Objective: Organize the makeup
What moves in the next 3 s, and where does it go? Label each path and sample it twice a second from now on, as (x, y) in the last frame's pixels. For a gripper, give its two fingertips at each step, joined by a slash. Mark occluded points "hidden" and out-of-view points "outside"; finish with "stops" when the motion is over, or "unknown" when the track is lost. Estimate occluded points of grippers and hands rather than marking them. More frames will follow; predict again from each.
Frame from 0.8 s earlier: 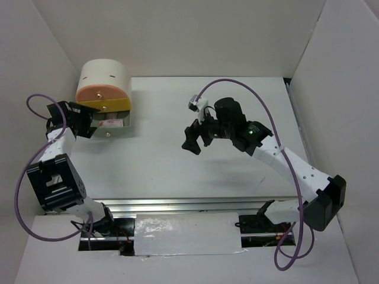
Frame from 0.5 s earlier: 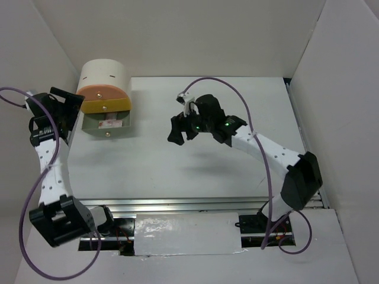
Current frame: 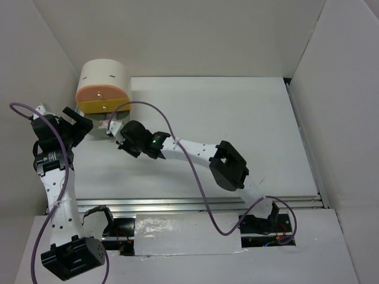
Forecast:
grey-green drawer with metal knob: (107, 123) (107, 123) (107, 122) (108, 118) (108, 109) stops
robot's left gripper: (75, 136)/(89, 120) (100, 154)/(101, 153) (107, 145)/(107, 145) (109, 130)/(109, 129) (106, 117)/(106, 117) (108, 122)/(109, 117) (86, 113)/(104, 101)
robot's right gripper: (129, 147)/(129, 147) (146, 137)/(146, 137) (173, 133)/(173, 133) (174, 131)/(174, 131) (170, 137)/(170, 137) (165, 138)/(173, 130) (216, 124)/(237, 120)

